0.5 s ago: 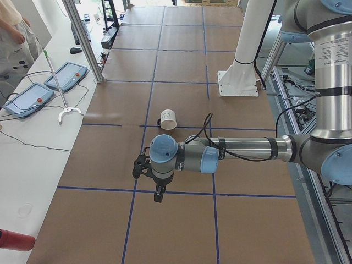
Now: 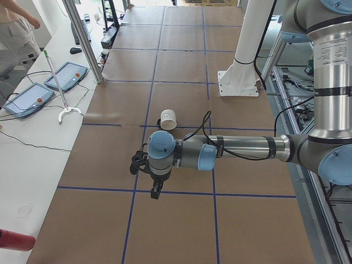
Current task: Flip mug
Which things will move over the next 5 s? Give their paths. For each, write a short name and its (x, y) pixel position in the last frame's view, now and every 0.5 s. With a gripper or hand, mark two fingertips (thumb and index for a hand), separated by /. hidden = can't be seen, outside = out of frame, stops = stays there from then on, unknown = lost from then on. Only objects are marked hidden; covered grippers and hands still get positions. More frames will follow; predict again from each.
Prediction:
white mug with black handle: (168, 119) (168, 119) (168, 119) (168, 119) (167, 116) (166, 113) (164, 106) (162, 100) (162, 90) (165, 77) (168, 74)
black robot gripper: (154, 199)/(155, 196) (160, 181)/(161, 179) (166, 164)/(167, 161) (172, 147)/(173, 144) (169, 132)/(169, 129) (166, 117)/(166, 114) (164, 109)/(164, 106) (163, 101)/(163, 99) (163, 90)/(163, 88) (165, 75)/(165, 73) (167, 71)/(168, 68)
human hand on the left: (40, 24)/(38, 29) (30, 36)/(30, 40) (21, 47)/(23, 51) (13, 57)/(16, 62) (23, 48)/(25, 52) (32, 38)/(35, 42) (33, 38)/(35, 42) (32, 39)/(35, 43) (30, 41)/(32, 45) (25, 44)/(28, 48) (21, 45)/(24, 50)
human hand on the right: outside outside outside (26, 35)/(29, 39) (34, 30)/(36, 34) (42, 24)/(44, 29) (44, 23)/(46, 28) (45, 23)/(47, 28) (44, 24)/(46, 28) (40, 25)/(43, 30) (38, 26)/(41, 31)

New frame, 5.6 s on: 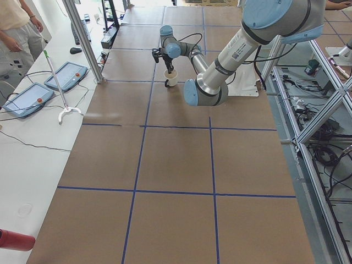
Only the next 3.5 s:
black robot gripper: (170, 74)/(171, 71) (164, 75)/(164, 73) (156, 83)/(157, 81) (140, 132)/(141, 129) (130, 173)/(131, 169) (136, 186)/(138, 182) (142, 197)/(144, 194) (142, 198)/(144, 195)
human hand on the left: (19, 46)/(21, 51) (30, 40)/(32, 44) (39, 35)/(40, 39) (31, 35)/(32, 39) (25, 35)/(27, 40) (31, 33)/(32, 37) (35, 32)/(36, 37) (25, 47)/(27, 51)
human hand on the right: (37, 28)/(40, 32) outside outside outside (49, 25)/(51, 29) outside outside (37, 30)/(40, 35)

